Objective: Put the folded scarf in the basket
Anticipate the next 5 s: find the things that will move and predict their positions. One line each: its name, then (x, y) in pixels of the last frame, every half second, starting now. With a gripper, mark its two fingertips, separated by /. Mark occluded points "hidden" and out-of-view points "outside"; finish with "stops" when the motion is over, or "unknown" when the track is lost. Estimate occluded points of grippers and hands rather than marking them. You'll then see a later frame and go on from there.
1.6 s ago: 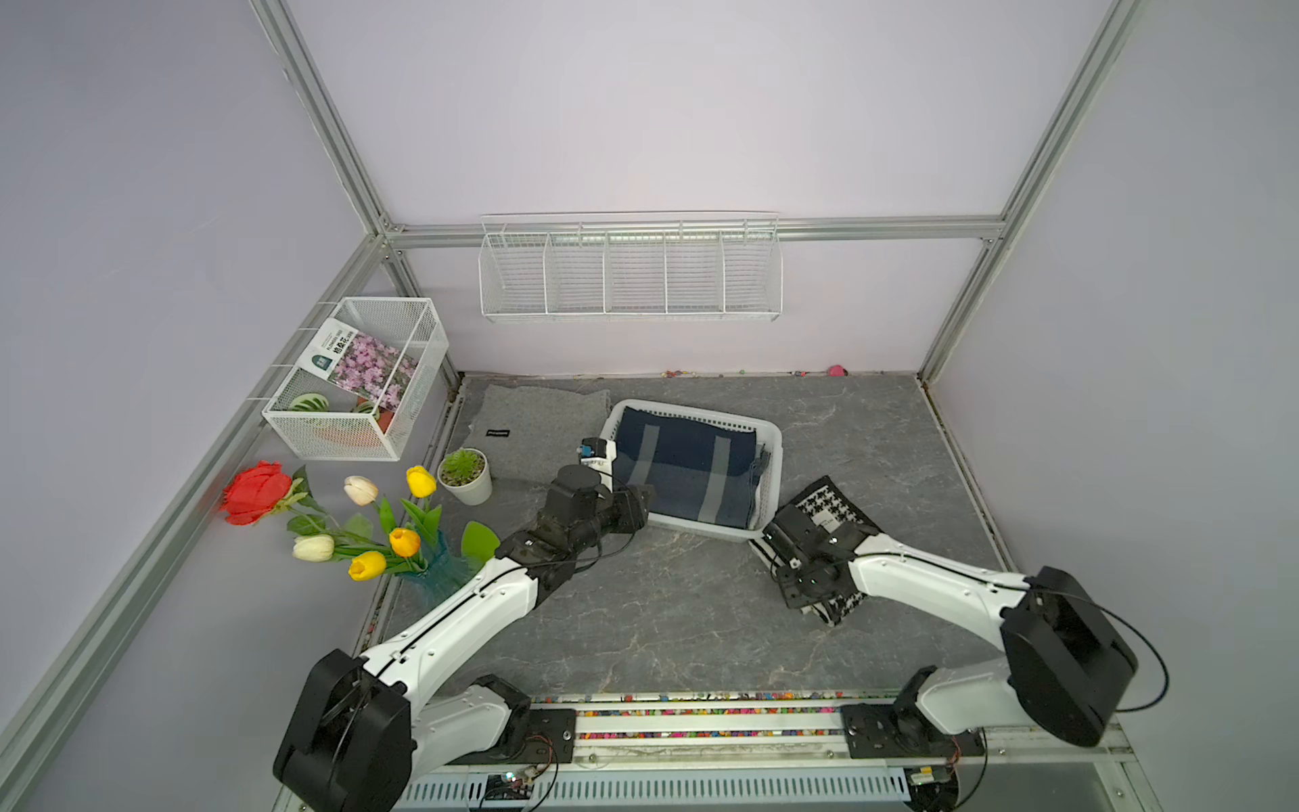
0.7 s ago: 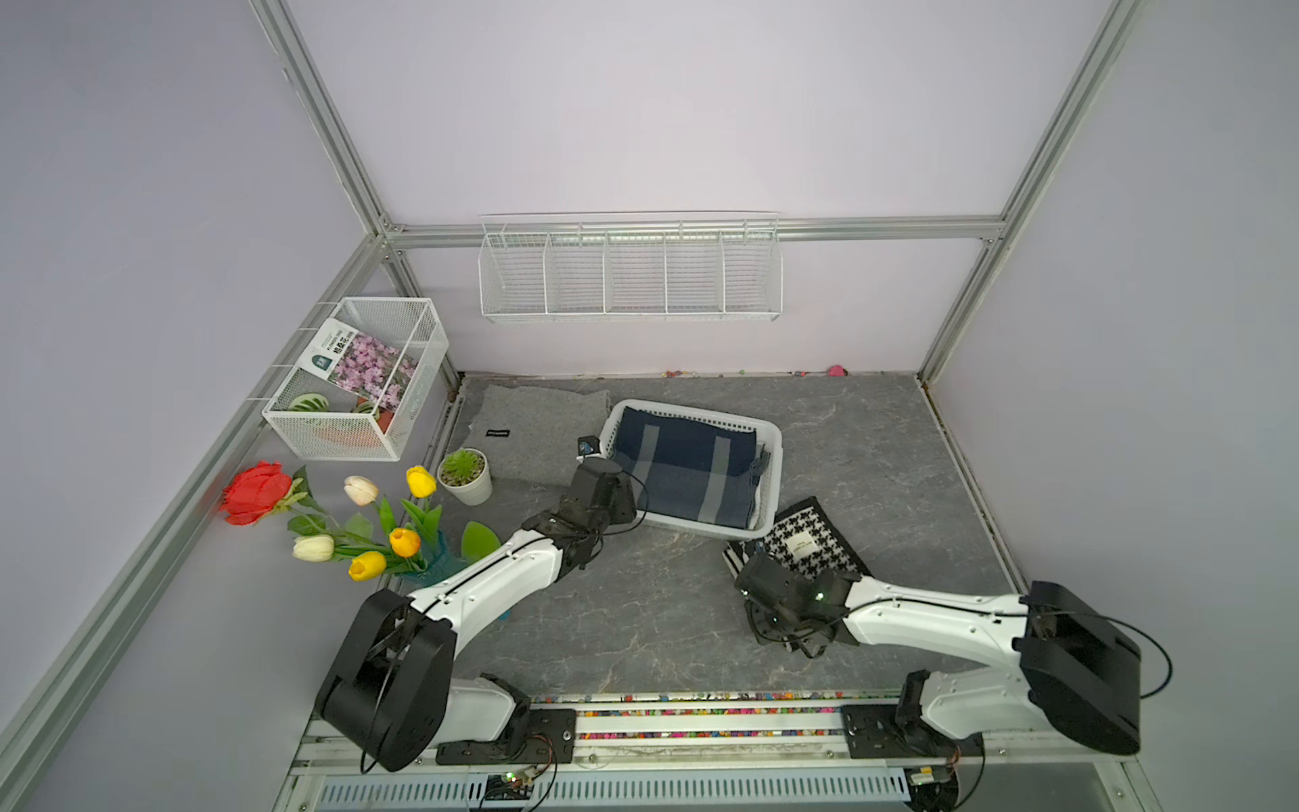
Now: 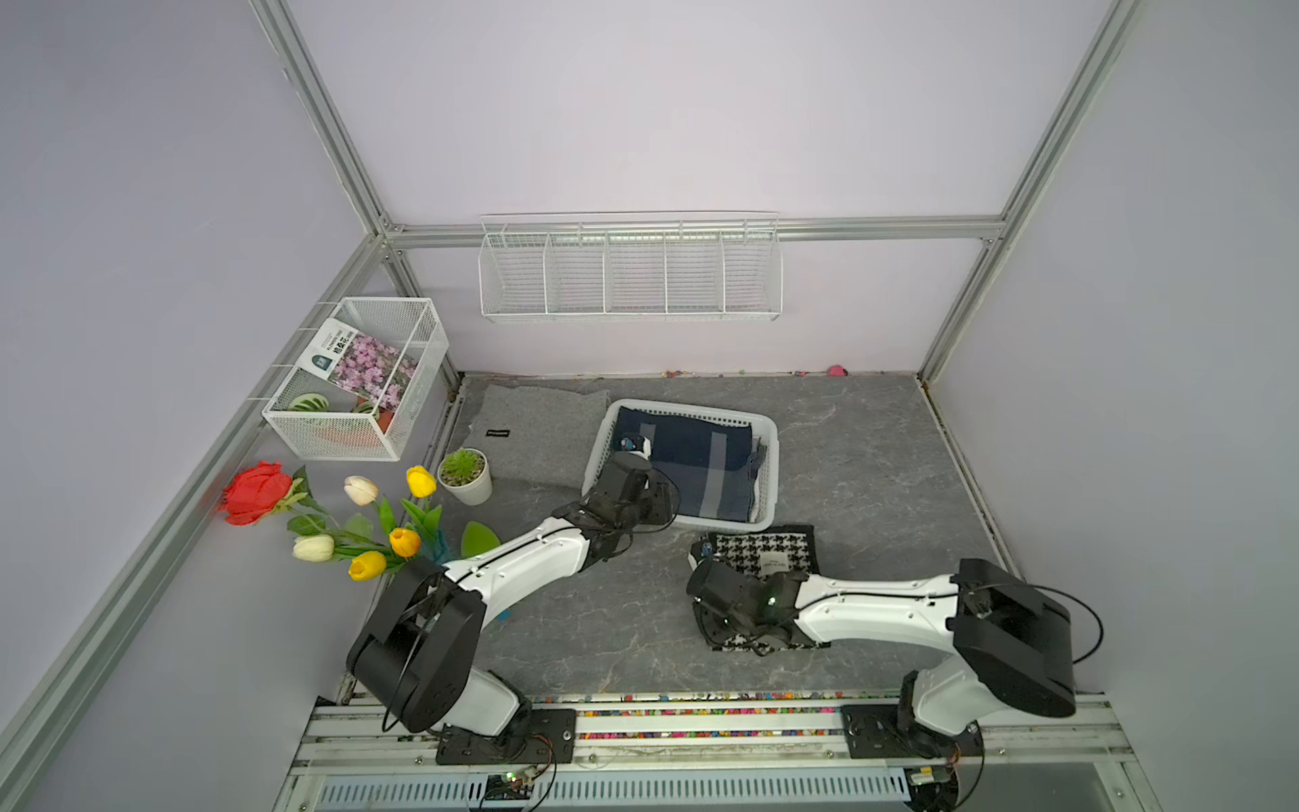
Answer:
black-and-white houndstooth scarf: (765, 587) (751, 591) (741, 595) (741, 595) (735, 596) (724, 597) (723, 596) (723, 596) (724, 605) (724, 601) (721, 537)
robot's left gripper: (647, 492)/(674, 492) (645, 500)/(675, 502) (653, 534)/(683, 537) (667, 582)/(699, 589) (690, 585)/(697, 586) (653, 585)/(677, 588) (661, 583)/(692, 587) (679, 587)/(690, 588) (682, 593)/(686, 594) (690, 589)/(694, 590) (689, 505)/(694, 506)
robot's right gripper: (696, 617)/(716, 606) (676, 623)/(699, 608) (752, 572)/(775, 564) (774, 562)/(799, 555) (775, 563)/(801, 556) (765, 580)/(795, 573) (750, 596)/(778, 592) (745, 595)/(755, 593) (746, 602)/(750, 601) (744, 603)/(748, 601) (742, 533)/(746, 532)

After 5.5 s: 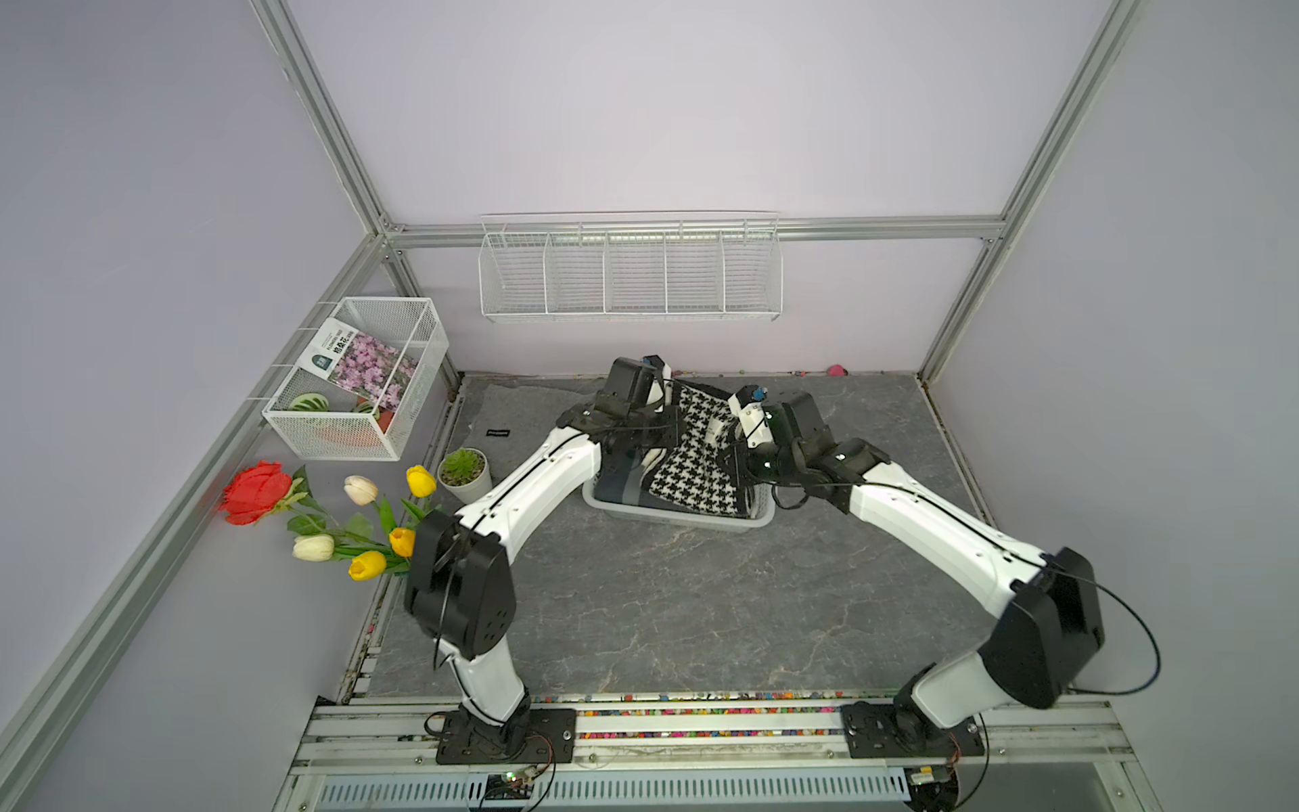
black-and-white houndstooth scarf: (700, 449) (699, 449) (707, 451) (714, 455) (714, 454) (714, 453) (715, 453) (717, 453) (733, 454) (761, 455) (770, 457)
white plastic basket: (680, 463) (680, 463) (685, 465) (696, 467) (696, 467) (696, 467) (696, 467) (696, 467) (713, 468) (743, 469) (753, 470)
navy striped scarf: (676, 461) (676, 461) (681, 463) (690, 465) (690, 465) (690, 465) (690, 465) (690, 465) (707, 466) (737, 467) (747, 468)
robot's left gripper: (681, 428)/(685, 428) (674, 436)/(678, 436) (677, 438)/(684, 437) (674, 448)/(692, 447) (664, 444)/(689, 443) (661, 445)/(682, 444) (656, 454)/(674, 453) (601, 447)/(633, 442) (612, 468)/(638, 462) (678, 464)/(702, 461) (674, 477)/(695, 474)
robot's right gripper: (716, 461)/(721, 460) (725, 465)/(729, 465) (735, 466)/(739, 466) (745, 467)/(761, 464) (763, 461)/(787, 457) (729, 478)/(750, 473) (743, 474)/(766, 469) (759, 503)/(783, 496) stops

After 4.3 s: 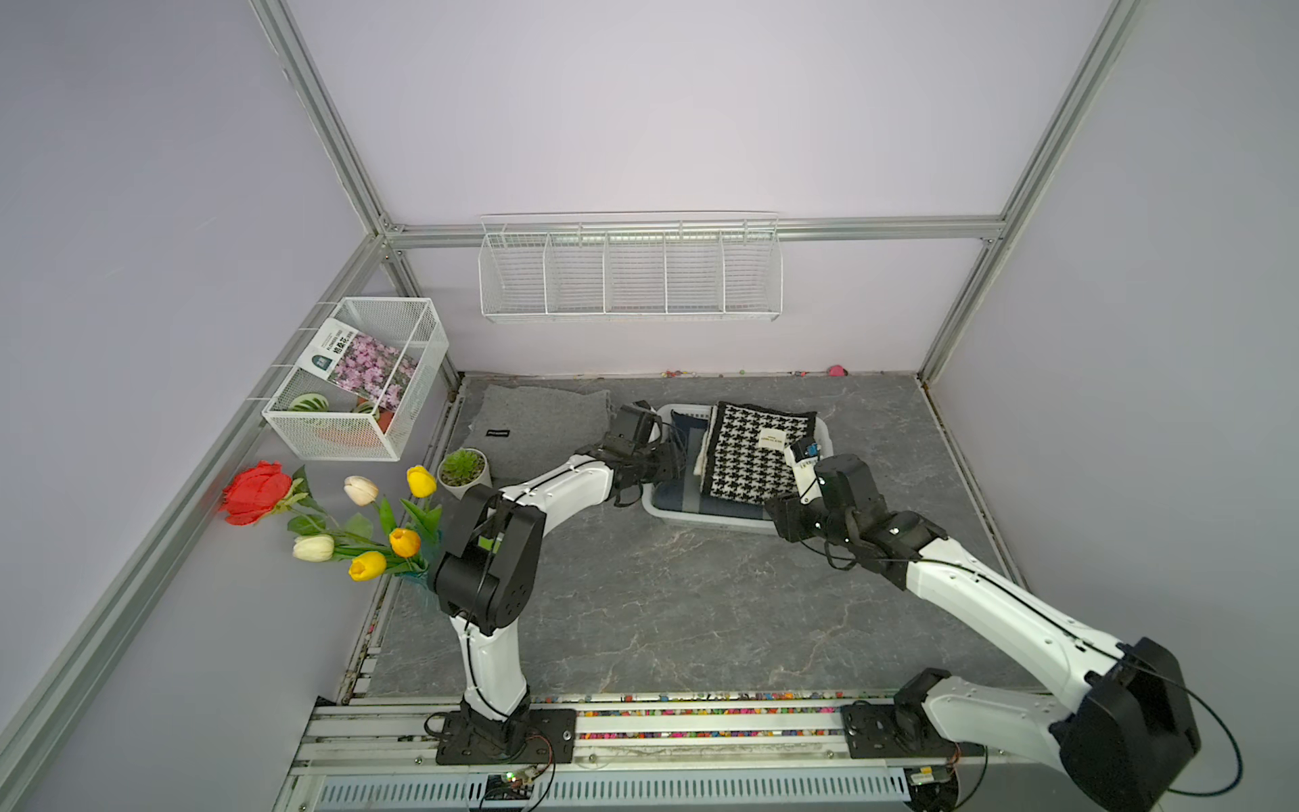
grey folded scarf: (536, 434) (536, 434) (536, 434) (536, 434) (536, 434) (536, 434) (536, 434) (536, 434) (537, 436) (556, 459) (570, 507)
robot's left gripper: (657, 466)/(682, 463) (680, 468)/(703, 465) (660, 464)/(688, 462) (688, 454)/(711, 455) (681, 457)/(694, 459) (669, 465)/(680, 468) (646, 456)/(661, 460) (585, 461)/(608, 459) (574, 453)/(598, 450) (580, 480)/(599, 477) (619, 545)/(639, 545)
robot's right gripper: (765, 505)/(790, 499) (765, 506)/(790, 499) (761, 512)/(786, 505) (760, 513)/(786, 505) (759, 513)/(785, 506) (760, 514)/(786, 506) (762, 513)/(788, 506) (763, 510)/(790, 503) (730, 538)/(753, 524) (713, 564)/(733, 548) (728, 559)/(750, 545)

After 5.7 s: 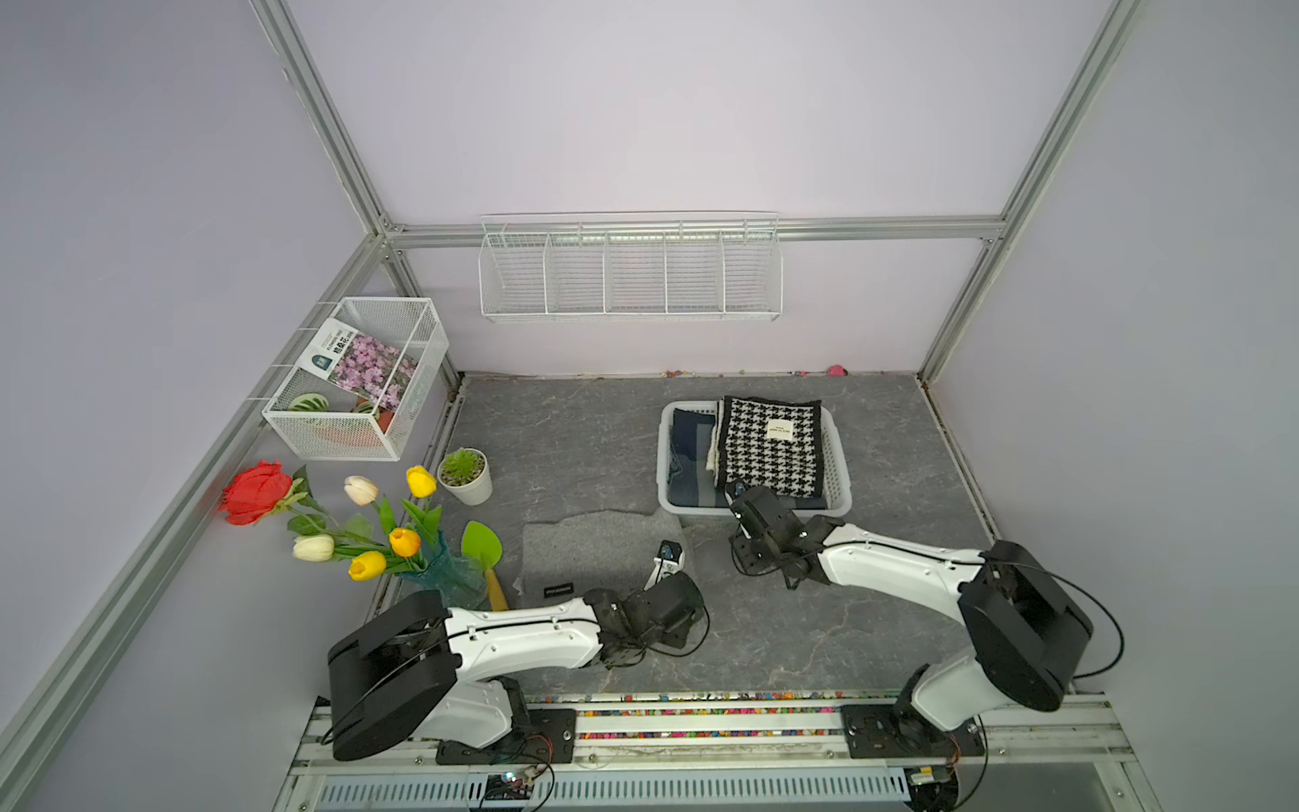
grey folded scarf: (603, 572) (620, 581) (626, 586) (624, 588) (648, 584) (682, 577) (685, 577) (686, 577) (700, 583) (715, 554) (752, 462)
robot's left gripper: (666, 605)/(683, 609) (697, 617)/(714, 625) (676, 594)/(706, 605) (628, 587)/(658, 593) (623, 589)/(654, 594) (590, 561)/(628, 555) (603, 558)/(636, 550) (633, 557)/(635, 557) (641, 564)/(644, 564) (659, 536)/(663, 537) (701, 429)/(706, 429)
robot's right gripper: (738, 545)/(761, 532) (728, 536)/(754, 524) (712, 574)/(737, 563) (684, 584)/(704, 576) (709, 585)/(711, 584) (742, 575)/(745, 574) (742, 575)/(745, 574) (742, 575)/(745, 574) (751, 572)/(754, 571) (760, 544)/(763, 542) (795, 453)/(798, 452)

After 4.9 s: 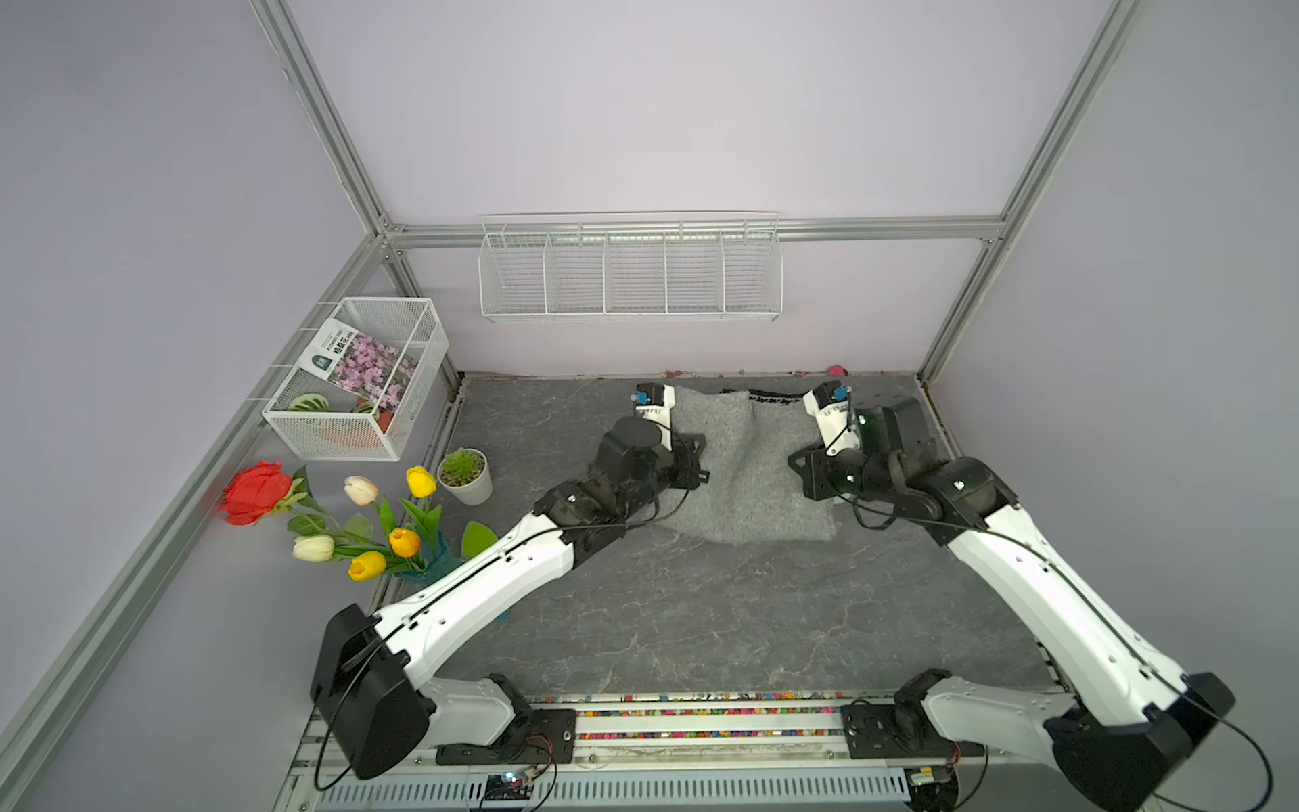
grey folded scarf: (751, 465) (757, 441) stops
robot's left gripper: (698, 440)/(702, 440) (702, 418)/(706, 417) (700, 421)/(705, 420) (686, 428)/(708, 423) (669, 401)/(699, 396) (692, 419)/(719, 415) (685, 420)/(713, 417) (640, 415)/(676, 413) (551, 482)/(606, 487) (506, 497)/(560, 493) (482, 491)/(533, 480)
robot's right gripper: (790, 460)/(794, 460) (810, 438)/(813, 438) (802, 444)/(813, 443) (806, 435)/(828, 434) (823, 411)/(847, 412) (789, 421)/(809, 421) (793, 426)/(816, 427) (819, 436)/(862, 437) (829, 496)/(881, 498) (825, 505)/(876, 500) (825, 492)/(875, 487)

